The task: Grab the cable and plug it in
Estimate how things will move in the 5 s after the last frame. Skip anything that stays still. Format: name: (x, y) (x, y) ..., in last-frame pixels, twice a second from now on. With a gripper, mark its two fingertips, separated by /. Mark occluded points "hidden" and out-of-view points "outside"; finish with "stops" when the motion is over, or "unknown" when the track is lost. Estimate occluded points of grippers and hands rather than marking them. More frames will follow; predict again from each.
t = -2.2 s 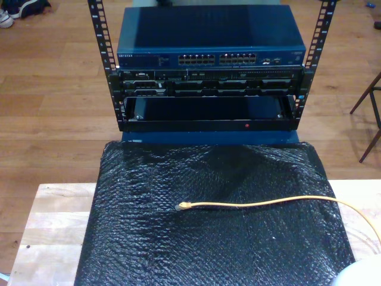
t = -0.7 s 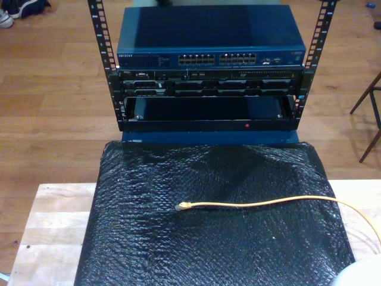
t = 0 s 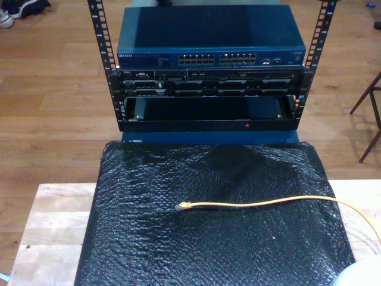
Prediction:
robot's left gripper: outside outside outside outside outside (28, 284)/outside (34, 279)/outside (46, 273)/outside (55, 272)/outside (57, 274)/outside (66, 270)/outside
robot's right gripper: outside outside outside outside outside outside outside outside (368, 182)/(362, 147) (302, 173)/(296, 140) (256, 196)/(250, 163)

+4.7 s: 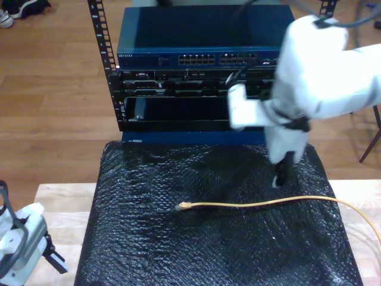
robot's right gripper: (282, 182)/(277, 150) (241, 202)/(237, 170) (208, 204)/(205, 172) (200, 210)/(198, 182) (192, 209)/(190, 186) (194, 208)/(192, 189) (194, 205)/(192, 190) (197, 209)/(195, 197) (197, 207)/(195, 197) (195, 205)/(194, 195) (195, 202)/(194, 197)

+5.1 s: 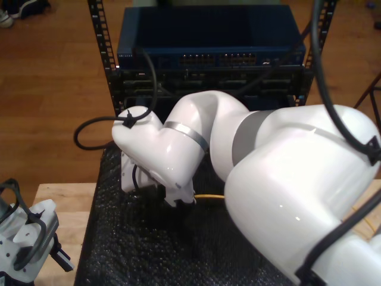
yellow ethernet cable: (285, 195) (289, 183) (311, 178) (328, 175) (325, 177) (320, 180) (317, 180) (314, 180) (311, 182) stops
robot's left gripper: (66, 270)/outside (67, 261)/outside (114, 216)/(101, 252) (167, 174)/(159, 207) (189, 140)/(181, 173) (202, 116)/(195, 150) (212, 117)/(206, 151) (226, 123)/(218, 155) (225, 124)/(219, 152) (228, 117)/(222, 145) (228, 122)/(223, 146)
robot's right gripper: (196, 199)/(195, 194) (205, 166)/(205, 161) (245, 147)/(246, 142) (269, 127)/(270, 121) (265, 123)/(266, 117) (261, 123)/(262, 117) (255, 125)/(256, 119) (253, 129)/(254, 124) (249, 135)/(249, 129) (248, 140)/(249, 135) (249, 139)/(249, 134)

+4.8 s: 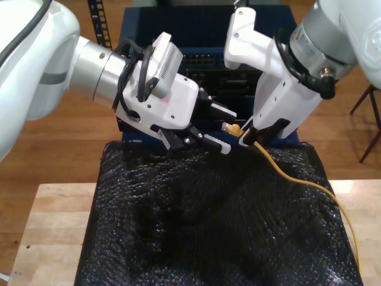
yellow ethernet cable: (311, 184) (311, 184) (311, 184) (311, 184) (311, 183) (311, 183) (311, 184) (308, 185) (303, 188) (301, 189) (299, 187)
robot's left gripper: (228, 120)/(222, 146) (227, 122)/(223, 145) (223, 124)/(220, 140) (222, 124)/(220, 139) (224, 123)/(222, 138) (225, 128)/(223, 136) (225, 130)/(224, 135) (229, 129)/(229, 134) (229, 131)/(228, 134) (227, 125)/(226, 128) (227, 125)/(226, 128)
robot's right gripper: (249, 139)/(249, 134) (249, 139)/(250, 134) (249, 139)/(250, 134) (249, 139)/(250, 134) (249, 139)/(250, 134) (249, 139)/(249, 134) (249, 140)/(250, 133) (272, 120)/(273, 81) (297, 111)/(287, 57) (288, 106)/(280, 49) (284, 92)/(277, 32)

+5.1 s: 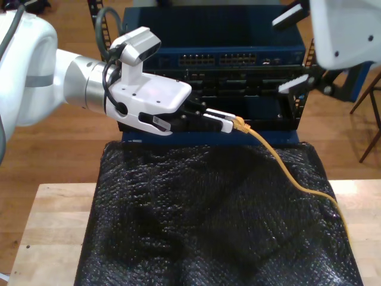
yellow ethernet cable: (299, 187) (299, 187) (299, 187) (297, 178) (296, 170) (293, 164) (292, 159) stops
robot's left gripper: (227, 125)/(226, 128) (227, 125)/(226, 128) (227, 125)/(226, 128) (227, 119)/(225, 121) (224, 118)/(222, 120) (211, 107)/(209, 109) (209, 102)/(207, 104) (209, 102)/(206, 104) (209, 102)/(206, 104) (202, 94)/(199, 96) (199, 97)/(196, 98)
robot's right gripper: (290, 86)/(286, 27) (307, 88)/(302, 36) (316, 117)/(296, 60) (314, 142)/(292, 79) (308, 123)/(295, 58) (306, 114)/(302, 48) (292, 118)/(286, 51) (279, 116)/(271, 52) (224, 118)/(213, 59) (226, 120)/(216, 66) (230, 106)/(223, 57)

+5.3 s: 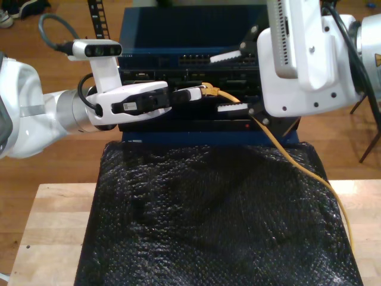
yellow ethernet cable: (291, 160) (292, 159) (294, 158) (297, 155) (300, 152) (300, 150) (301, 148) (312, 142) (328, 137) (339, 141) (341, 148)
robot's left gripper: (199, 97)/(196, 98) (198, 98)/(195, 99) (198, 98)/(195, 98) (198, 98)/(195, 98) (198, 98)/(195, 99) (199, 98)/(188, 100) (201, 95)/(177, 100) (172, 83)/(157, 91) (130, 107)/(123, 124) (82, 144)/(67, 171) (5, 211)/outside
robot's right gripper: (227, 108)/(220, 64) (221, 106)/(216, 71) (217, 105)/(213, 81) (215, 101)/(213, 85) (214, 98)/(212, 90) (212, 99)/(211, 91) (211, 93)/(210, 85) (235, 79)/(235, 72) (280, 101)/(280, 95) (299, 128)/(299, 123) (299, 138)/(299, 133)

